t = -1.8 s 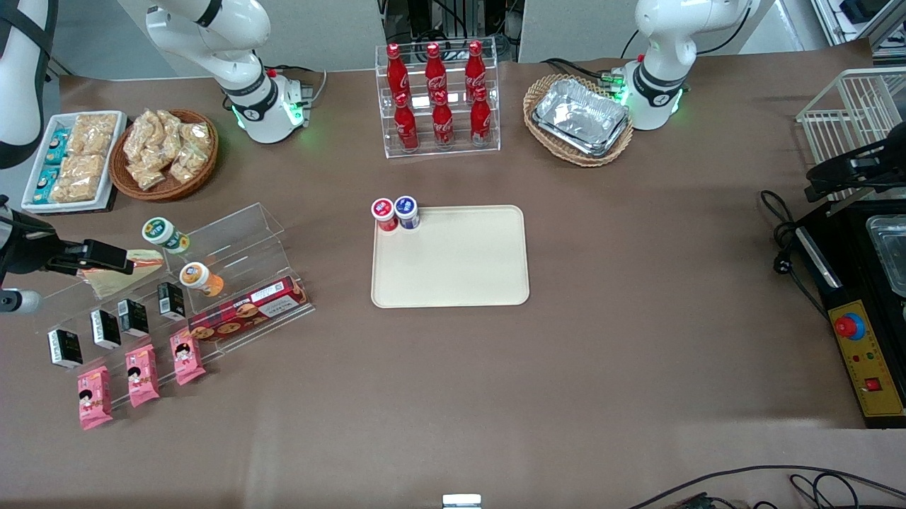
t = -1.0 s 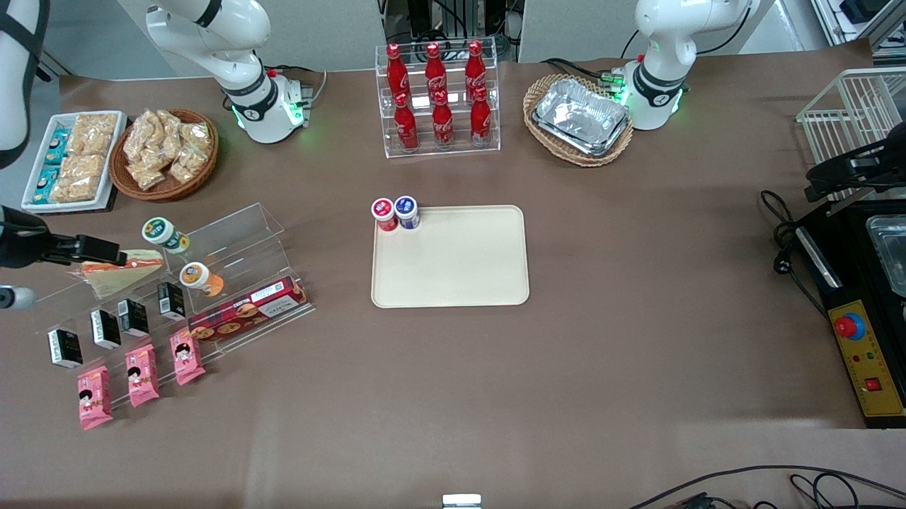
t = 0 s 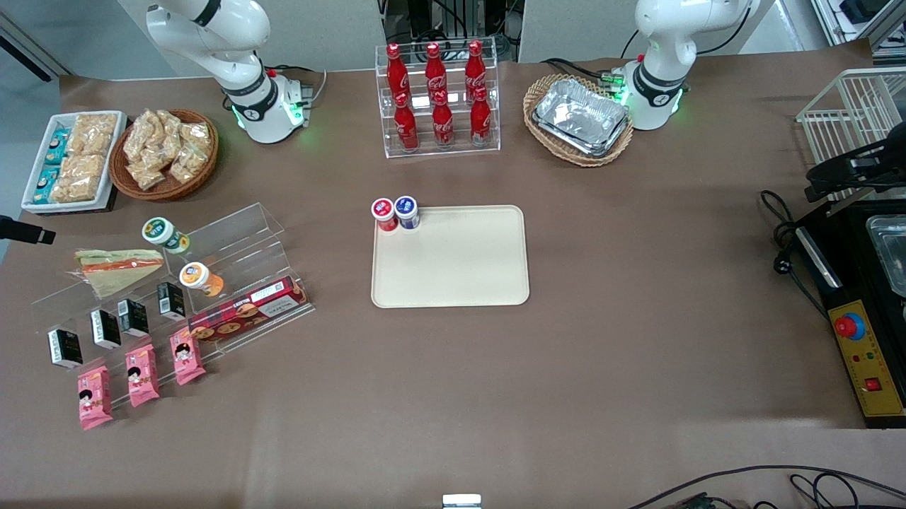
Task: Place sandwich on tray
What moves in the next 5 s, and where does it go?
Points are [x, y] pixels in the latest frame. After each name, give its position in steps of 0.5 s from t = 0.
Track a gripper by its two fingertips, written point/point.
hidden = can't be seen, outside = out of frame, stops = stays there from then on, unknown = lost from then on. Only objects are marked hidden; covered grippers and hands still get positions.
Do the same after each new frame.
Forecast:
gripper: [6, 227]/[53, 238] [10, 224]/[54, 244] [7, 221]/[47, 249] [7, 216]/[39, 252] [24, 209]/[44, 250] [69, 235]/[86, 275] [83, 238]/[99, 277] [94, 236]/[110, 274] [87, 238]/[103, 276] [91, 247]/[106, 285] [95, 261]/[106, 284]

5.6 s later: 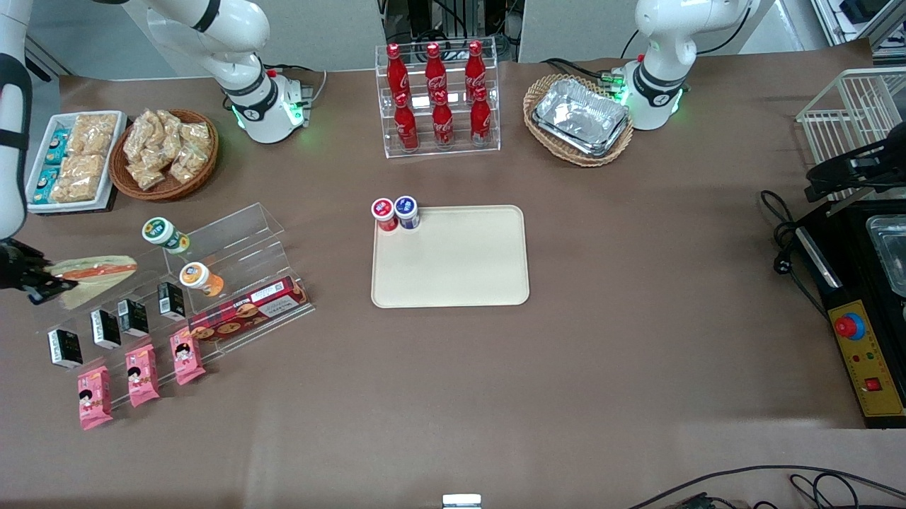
wrapped triangular sandwich: [92, 276] [54, 277] [42, 283] [64, 291] [102, 295] [165, 296] [244, 281] [325, 283] [370, 281] [407, 277] [430, 274]
gripper: [68, 273]/[76, 286] [25, 276]/[36, 286] [8, 283]/[23, 290] [34, 294]/[50, 298] [68, 299]/[81, 301] [138, 298]/[151, 299] [227, 282]/[237, 284] [307, 284]/[314, 289] [356, 280]/[361, 286] [388, 280]/[391, 288] [412, 269]/[414, 277]

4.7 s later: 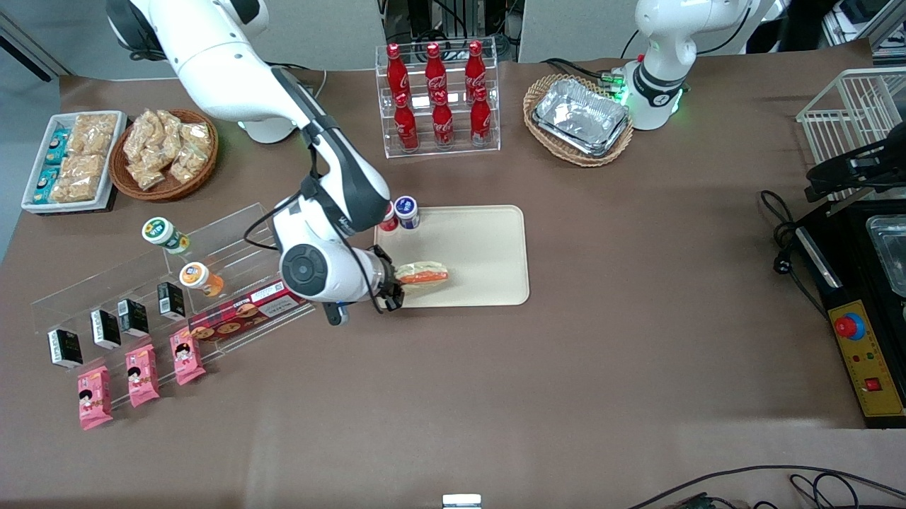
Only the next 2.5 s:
wrapped triangular sandwich: [420, 274] [437, 273] stops
gripper: [400, 276]/[403, 284] [417, 270]/[420, 278] [427, 267]/[431, 279] [421, 262]/[431, 295] [343, 270]/[365, 306] [207, 302]/[243, 323]

